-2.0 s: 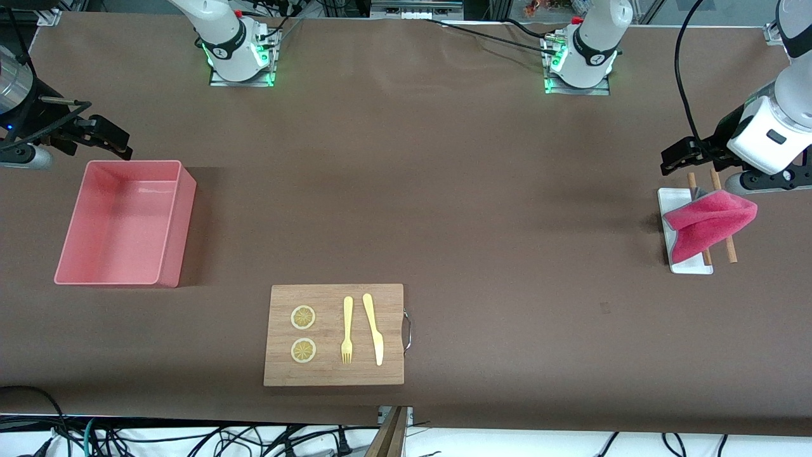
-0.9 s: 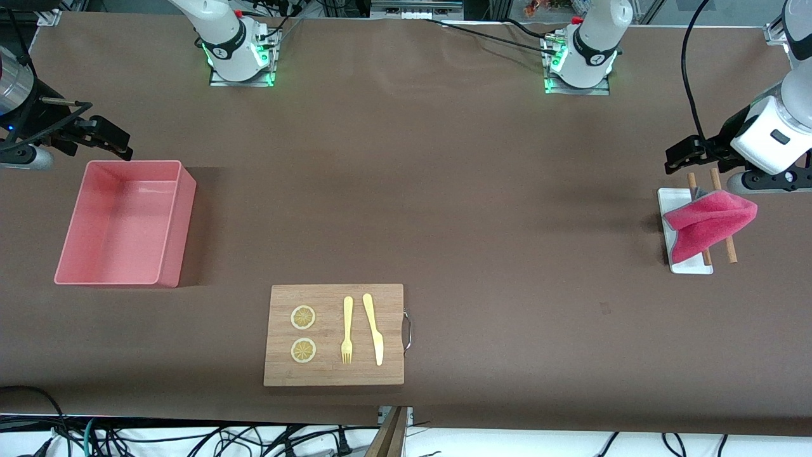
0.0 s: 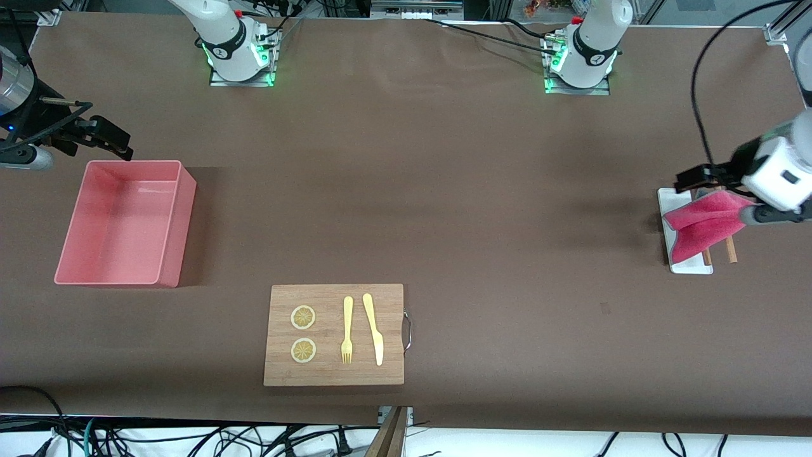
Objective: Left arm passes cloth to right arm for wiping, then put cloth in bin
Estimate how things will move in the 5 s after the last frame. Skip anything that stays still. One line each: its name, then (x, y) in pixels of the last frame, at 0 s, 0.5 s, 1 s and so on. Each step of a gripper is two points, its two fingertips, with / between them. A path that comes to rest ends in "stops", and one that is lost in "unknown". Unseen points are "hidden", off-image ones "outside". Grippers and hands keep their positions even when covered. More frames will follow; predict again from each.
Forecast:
pink and grey cloth: (708, 222) (708, 222) (708, 222) (708, 222) (708, 222) (708, 222) (712, 221) (718, 214) (649, 215) (533, 210) (439, 197)
robot's left gripper: (676, 188)/(723, 184) (775, 206)/outside (782, 202)/(810, 219) (741, 202)/(758, 230) (729, 183)/(738, 214) (724, 196)/(726, 205) (742, 193)/(742, 194) (743, 176)/(743, 177) (665, 172)/(666, 173) (520, 171)/(521, 172) (429, 160)/(430, 161)
robot's right gripper: (77, 152)/(128, 156) (78, 152)/(128, 156) (78, 152)/(128, 156) (78, 152)/(128, 156) (79, 153)/(130, 157) (85, 154)/(136, 157) (85, 154)/(136, 157) (85, 154)/(135, 157) (91, 164)/(141, 166) (137, 161)/(183, 150) (186, 163)/(210, 122)

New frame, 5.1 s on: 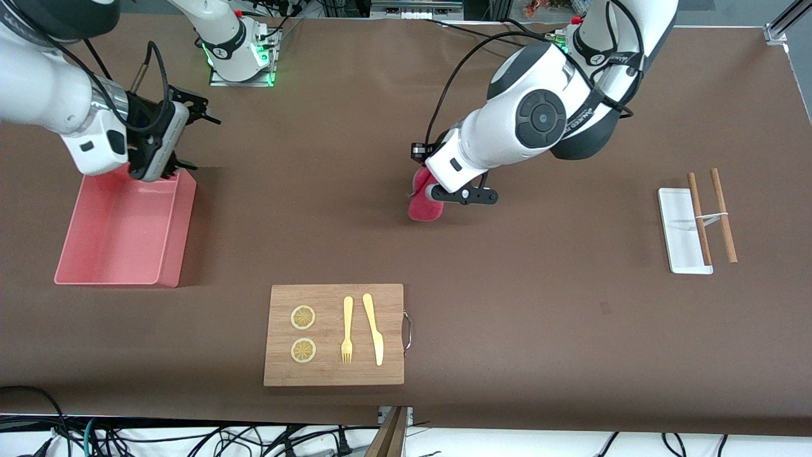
pink and grey cloth: (426, 196) (426, 204) (393, 188) (373, 183) (354, 181) (354, 179) (349, 184) (328, 208) (261, 193) (211, 176) (197, 182)
robot's left gripper: (424, 160)/(425, 161) (412, 158)/(413, 158) (375, 147)/(376, 147) (349, 144)/(350, 144) (327, 138)/(328, 138) (325, 137)/(326, 137) (325, 138)/(327, 138) (321, 150)/(348, 146) (409, 229)/(440, 211) (565, 298)/(595, 274) (642, 284)/(679, 270)
robot's right gripper: (196, 165)/(216, 124) (256, 198)/(260, 156) (287, 201)/(285, 159) (324, 194)/(320, 154) (347, 199)/(345, 158) (356, 195)/(356, 166) (342, 194)/(342, 193) (324, 205)/(324, 204) (257, 185)/(257, 184) (201, 159)/(201, 158) (170, 155)/(171, 154)

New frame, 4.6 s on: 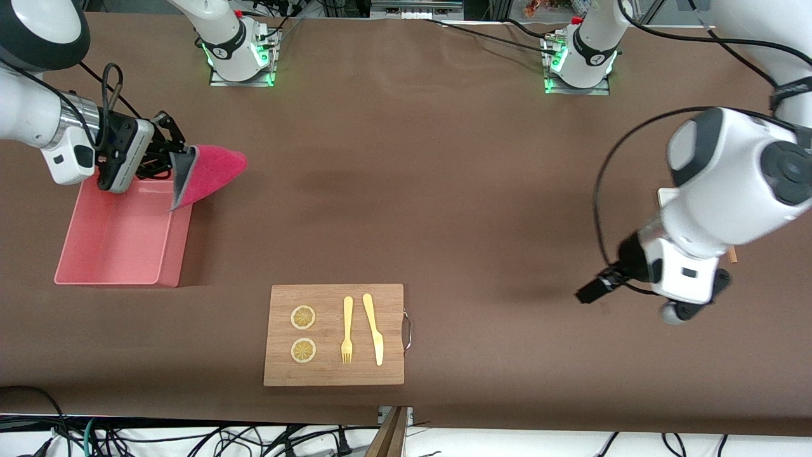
pink and grey cloth: (206, 174) (196, 183) (198, 198) (231, 226) (252, 230) (299, 225) (348, 218) (348, 219) (315, 225) (247, 235) (194, 239)
robot's left gripper: (578, 297)/(610, 274) (644, 279)/(682, 266) (651, 215)/(699, 212) (641, 180)/(686, 176) (663, 184)/(711, 181) (675, 184)/(722, 183) (676, 183)/(723, 183) (679, 180)/(729, 180) (675, 182)/(724, 182) (675, 176)/(723, 175) (676, 174)/(724, 173)
robot's right gripper: (196, 158)/(196, 157) (170, 155)/(170, 155) (186, 178)/(187, 178) (220, 212)/(221, 212) (239, 225)/(240, 225) (295, 217)/(295, 217) (355, 201)/(355, 201) (362, 200)/(363, 200) (288, 223)/(289, 223) (213, 235)/(214, 235) (176, 231)/(177, 231)

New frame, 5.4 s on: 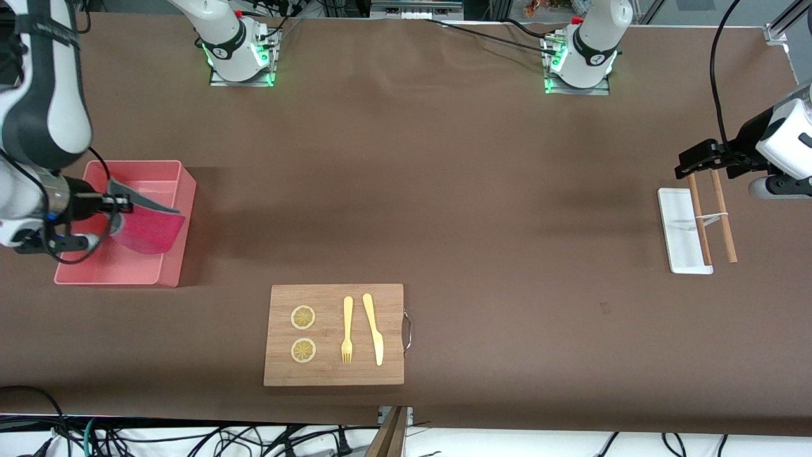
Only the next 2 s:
pink and grey cloth: (146, 221) (104, 199) (143, 224) stops
robot's right gripper: (130, 208)/(131, 208) (87, 183)/(88, 183) (66, 183)/(99, 182) (40, 160)/(91, 157) (51, 136)/(104, 133)

